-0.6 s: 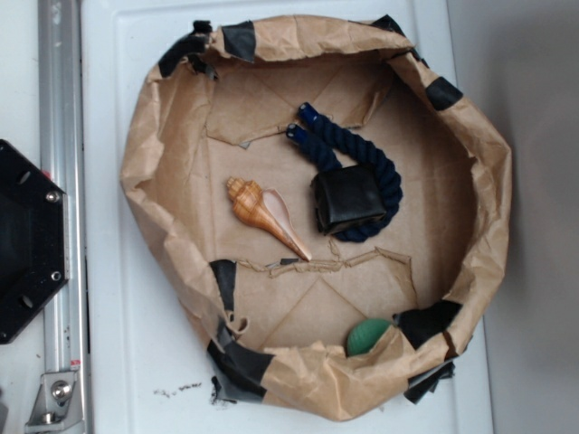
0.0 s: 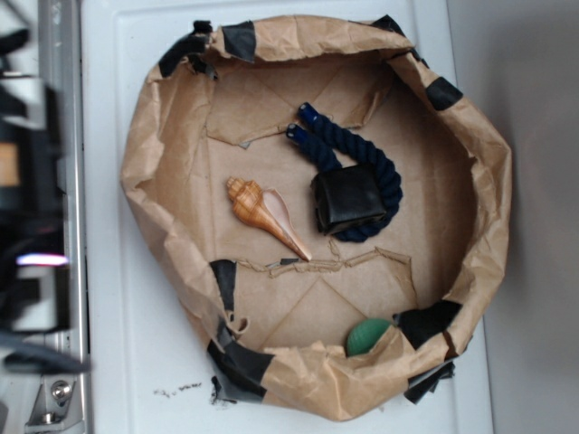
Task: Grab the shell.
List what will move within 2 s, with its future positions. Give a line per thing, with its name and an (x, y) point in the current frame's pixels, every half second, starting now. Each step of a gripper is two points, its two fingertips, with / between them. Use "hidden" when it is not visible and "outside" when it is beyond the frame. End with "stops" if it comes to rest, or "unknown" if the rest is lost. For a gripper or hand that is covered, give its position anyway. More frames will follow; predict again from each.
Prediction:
green ball: (373, 344) (373, 344) (373, 344) (348, 329) (325, 317)
black robot gripper: outside (180, 227)/(199, 152) (242, 231)/(270, 165) (252, 231)/(272, 188) (259, 220)/(275, 182)

